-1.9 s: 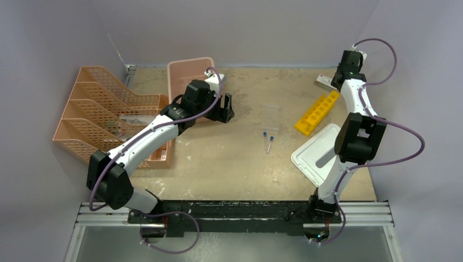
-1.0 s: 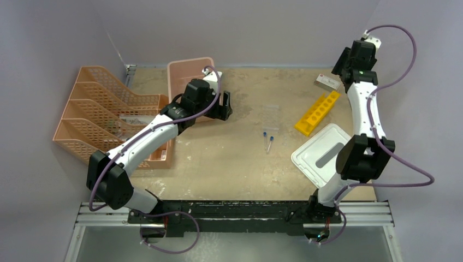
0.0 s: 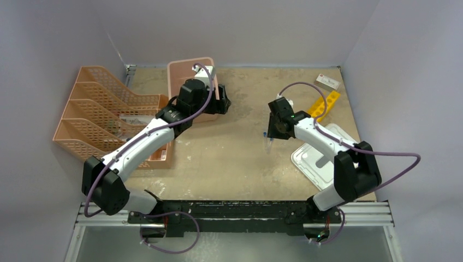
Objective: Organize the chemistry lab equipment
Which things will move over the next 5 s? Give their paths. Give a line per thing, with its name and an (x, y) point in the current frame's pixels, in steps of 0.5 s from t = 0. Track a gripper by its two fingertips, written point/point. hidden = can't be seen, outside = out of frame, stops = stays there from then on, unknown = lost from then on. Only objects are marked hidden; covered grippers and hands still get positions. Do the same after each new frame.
blue-capped test tube: (270, 145) (270, 145) (270, 145) (270, 145) hidden hidden (272, 77) (270, 82) (266, 86) (263, 88) hidden
robot's left gripper: (214, 100)/(230, 102) (214, 100)/(230, 102) (214, 100)/(230, 102) (216, 100)/(231, 101) (241, 95)/(254, 96) (262, 87)/(270, 89) (270, 87)/(273, 88) (268, 92)/(270, 93) (262, 94)/(263, 95) (259, 97)/(261, 98) (259, 97)/(260, 98)
robot's right gripper: (271, 136)/(278, 136) (269, 138)/(273, 139) (269, 140)/(272, 141) (274, 137)/(275, 137) (275, 92)/(277, 92) (276, 73)/(277, 73) (272, 72)/(274, 73) (266, 72)/(277, 78) (266, 82)/(269, 84) stops

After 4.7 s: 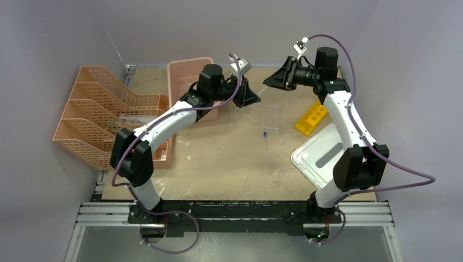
robot's left gripper: (259, 97)/(260, 99) (259, 96)/(260, 98) (238, 86)/(252, 94) (221, 85)/(236, 87) (209, 80)/(225, 81) (208, 82)/(224, 82) (207, 82)/(224, 83) (206, 85)/(222, 85) (202, 90)/(218, 90) (193, 99)/(210, 99) (191, 102)/(209, 102)
robot's right gripper: (264, 81)/(267, 83) (265, 82)/(266, 83) (279, 78)/(281, 78) (268, 93)/(270, 92) (266, 94)/(267, 94) (266, 96)/(267, 96) (266, 97)/(268, 97) (267, 99)/(268, 99) (266, 101)/(268, 101) (265, 102)/(268, 102) (261, 104)/(273, 104)

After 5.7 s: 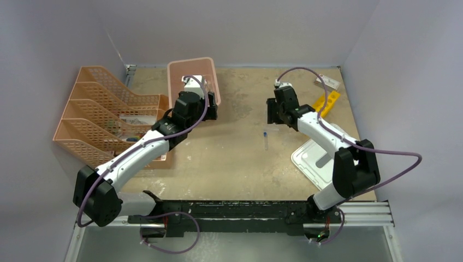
blue-capped test tube: (265, 140) (265, 140) (265, 140) (261, 134) (249, 104) (244, 86) (243, 88) (242, 95) (245, 100) (245, 102) hidden
robot's left gripper: (199, 105)/(216, 106) (201, 107)/(218, 108) (203, 106)/(220, 107) (206, 106)/(222, 107) (226, 100)/(240, 104) (239, 95)/(248, 97) (243, 95)/(244, 95) (241, 100)/(242, 101) (242, 104)/(243, 106) (242, 108)/(243, 109) (230, 96)/(241, 103)
robot's right gripper: (270, 119)/(281, 118) (264, 135)/(270, 135) (263, 136)/(267, 136) (261, 132)/(262, 132) (247, 90)/(248, 90) (242, 82)/(243, 82) (241, 82)/(245, 83) (244, 85)/(252, 89) (249, 90)/(251, 91) (248, 96)/(249, 97) (261, 89)/(262, 89)

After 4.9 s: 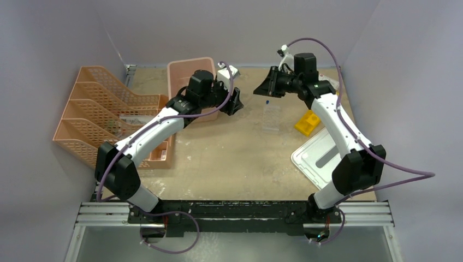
robot's left gripper: (233, 97)/(243, 105) (219, 92)/(232, 96) (216, 94)/(230, 96) (218, 95)/(232, 96) (218, 95)/(232, 96) (218, 95)/(232, 96) (218, 95)/(232, 96) (217, 95)/(231, 96) (214, 96)/(228, 97) (213, 99)/(227, 101) (213, 100)/(227, 101)
robot's right gripper: (255, 91)/(257, 92) (272, 95)/(273, 95) (270, 101)/(271, 101) (265, 103)/(267, 103) (266, 102)/(268, 103) (266, 106)/(268, 106) (263, 107)/(271, 107) (264, 98)/(274, 99) (289, 98)/(298, 102) (302, 129)/(308, 132) (304, 142)/(310, 146)

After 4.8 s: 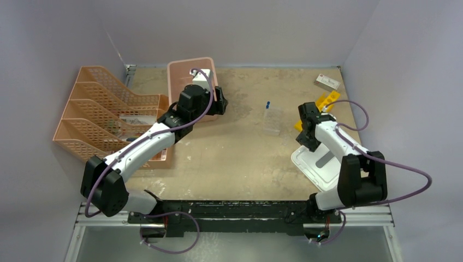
white plastic lid: (329, 156) (329, 156) (330, 155) (332, 152) (335, 148) (339, 142) (341, 138) (330, 107) (309, 66) (225, 61) (200, 68)
robot's left gripper: (213, 100)/(227, 101) (213, 100)/(227, 101) (217, 102)/(230, 104) (248, 114)/(260, 119) (282, 128)/(291, 130) (304, 136)/(310, 137) (307, 144)/(311, 145) (307, 139)/(309, 139) (277, 85)/(279, 85) (202, 70)/(204, 68) (183, 78)/(184, 75)
robot's right gripper: (304, 144)/(310, 149) (304, 141)/(309, 145) (307, 143)/(307, 143) (312, 141)/(312, 141) (318, 131)/(318, 131) (320, 127)/(320, 127) (321, 126)/(321, 126) (319, 112)/(327, 121) (325, 79)/(336, 87) (302, 70)/(313, 76) (265, 74)/(275, 79)

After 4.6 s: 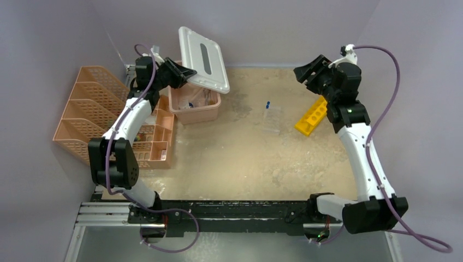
white plastic lid: (204, 60) (199, 71) (194, 81) (194, 86) stops
robot's left gripper: (194, 74)/(196, 72) (183, 84)/(183, 81) (177, 95)/(178, 92) (168, 106)/(172, 99) (160, 106)/(167, 96) (162, 108)/(169, 98) (163, 108)/(170, 97) (162, 107)/(169, 98) (164, 97)/(166, 93) (166, 92)/(168, 89) (164, 93)/(168, 87)
robot's right gripper: (296, 69)/(306, 76) (254, 74)/(264, 78) (223, 81)/(234, 81) (215, 94)/(224, 93) (215, 92)/(220, 92) (214, 89)/(217, 89) (215, 86)/(218, 87) (215, 84)/(218, 86) stops

